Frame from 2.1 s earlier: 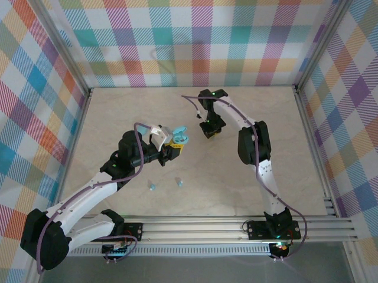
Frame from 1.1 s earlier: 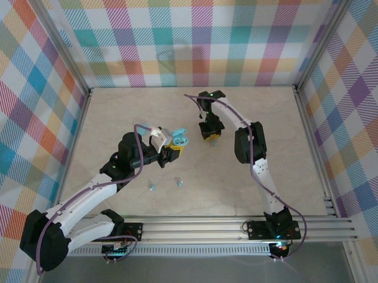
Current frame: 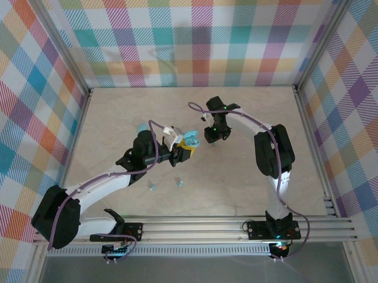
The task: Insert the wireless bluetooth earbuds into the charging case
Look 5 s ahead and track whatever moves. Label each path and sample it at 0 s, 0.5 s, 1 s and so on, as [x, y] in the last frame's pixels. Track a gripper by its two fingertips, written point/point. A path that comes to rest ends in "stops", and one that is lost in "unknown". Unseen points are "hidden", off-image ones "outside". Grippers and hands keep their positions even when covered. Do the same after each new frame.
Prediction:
light blue charging case (initially open): [191, 139] [192, 137] [193, 137] [191, 138] [191, 138] [193, 135] [195, 134] [196, 134] [196, 133] stops
robot's left gripper: [190, 143]/[194, 148] [191, 141]/[194, 146] [191, 142]/[195, 147] [191, 141]/[194, 146] [191, 142]/[194, 148] [192, 139]/[196, 145] [196, 136]/[199, 142] [196, 136]/[199, 142] [197, 137]/[200, 142] [197, 134]/[201, 139] [197, 134]/[200, 139]
robot's right gripper: [210, 140]/[215, 137] [211, 144]/[216, 141] [212, 143]/[215, 142] [212, 135]/[214, 134] [217, 130]/[219, 130] [212, 127]/[215, 127] [203, 137]/[205, 136] [195, 133]/[197, 133] [192, 130]/[194, 130] stops

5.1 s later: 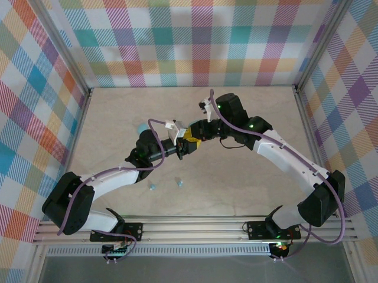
light blue charging case (initially open): [196, 130] [196, 130] [196, 130] [196, 130] hidden [196, 129] [196, 129] [196, 130] [196, 130] [200, 125] [202, 124]
robot's left gripper: [197, 133]/[201, 139] [197, 134]/[201, 139] [197, 134]/[201, 139] [197, 134]/[201, 139] [197, 133]/[201, 138] [198, 134]/[201, 139] [197, 133]/[201, 138] [195, 134]/[198, 140] [195, 131]/[198, 136] [198, 126]/[201, 131] [204, 125]/[207, 130]
robot's right gripper: [190, 131]/[192, 130] [190, 132]/[194, 131] [191, 131]/[195, 130] [191, 131]/[195, 130] [191, 129]/[196, 128] [193, 127]/[200, 126] [198, 115]/[207, 112] [191, 118]/[199, 116] [202, 125]/[213, 123] [208, 123]/[217, 128] [202, 119]/[207, 125]

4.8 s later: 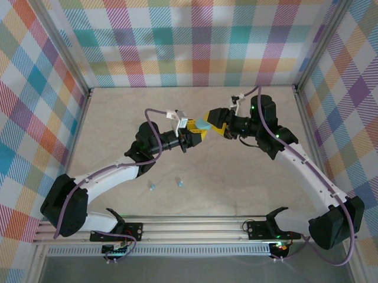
light blue charging case (initially open): [203, 124] [201, 124] [210, 119] [213, 118] [212, 120] stops
robot's left gripper: [203, 125]/[206, 130] [203, 123]/[206, 128] [190, 119]/[205, 134] [151, 123]/[170, 122] [157, 129]/[173, 127] [160, 127]/[174, 127] [140, 125]/[158, 125] [137, 127]/[152, 125] [138, 129]/[149, 128] [138, 131]/[147, 131] [141, 136]/[148, 136]
robot's right gripper: [204, 118]/[210, 125] [201, 118]/[203, 121] [208, 106]/[211, 109] [211, 121]/[214, 123] [210, 117]/[214, 119] [211, 117]/[220, 121] [216, 111]/[228, 116] [205, 117]/[215, 121] [202, 114]/[211, 118] stops

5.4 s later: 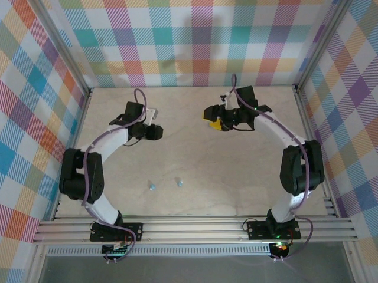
light blue charging case (initially closed): hidden hidden [197, 136] [197, 134] hidden [202, 130] [200, 123] [199, 118] [199, 116] stops
robot's left gripper: [155, 133]/[161, 134] [186, 138]/[191, 142] [194, 137]/[199, 142] [195, 136]/[199, 141] [190, 128]/[198, 138] [183, 124]/[193, 134] [189, 116]/[196, 129] [188, 111]/[194, 123] [195, 110]/[199, 122] [199, 113]/[202, 122] [200, 115]/[202, 121]
robot's right gripper: [201, 118]/[209, 124] [197, 128]/[206, 133] [195, 133]/[203, 137] [196, 135]/[200, 138] [196, 134]/[199, 136] [204, 129]/[207, 131] [204, 120]/[205, 123] [203, 115]/[203, 119] stops

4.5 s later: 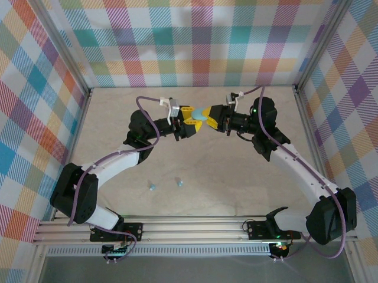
light blue charging case (initially closed): [200, 114] [201, 114] [199, 117] [195, 123] [193, 128] [193, 130] [192, 129] [192, 129] [189, 128] [182, 127] [174, 125]
robot's left gripper: [199, 113]/[202, 122] [200, 115]/[202, 121] [198, 116]/[200, 122] [192, 124]/[194, 129] [189, 130]/[191, 135] [190, 131]/[192, 137] [190, 131]/[192, 136] [189, 132]/[191, 137] [188, 133]/[190, 138] [183, 129]/[185, 133] [173, 128]/[176, 132]
robot's right gripper: [204, 113]/[204, 116] [204, 113]/[204, 116] [205, 114]/[208, 121] [211, 118]/[217, 114] [198, 135]/[205, 124] [196, 134]/[204, 122] [194, 136]/[202, 123] [195, 129]/[204, 116] [194, 124]/[205, 113] [193, 120]/[204, 110] [199, 131]/[210, 128]

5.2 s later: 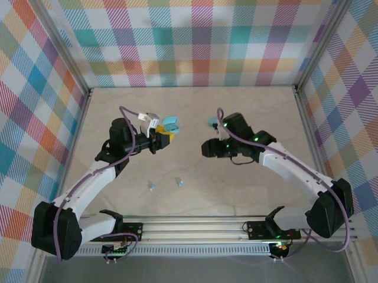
light blue charging case (initially closed): [171, 125] [163, 127] [158, 129] [157, 131] [156, 131] stops
light blue earbud: [180, 183] hidden hidden [180, 183] hidden hidden hidden hidden [181, 174] hidden hidden
robot's left gripper: [169, 131]/[172, 134] [160, 133]/[164, 137] [154, 135]/[159, 139] [155, 136]/[160, 140] [155, 136]/[159, 140] [152, 138]/[157, 141] stops
robot's right gripper: [202, 151]/[212, 151] [183, 190]/[187, 189] [171, 190]/[173, 189] [184, 187]/[185, 186] [187, 179]/[191, 179] [178, 183]/[181, 182] [173, 185]/[176, 185] [181, 180]/[184, 180] [185, 173]/[187, 173] [179, 175]/[183, 176] [180, 175]/[184, 176]

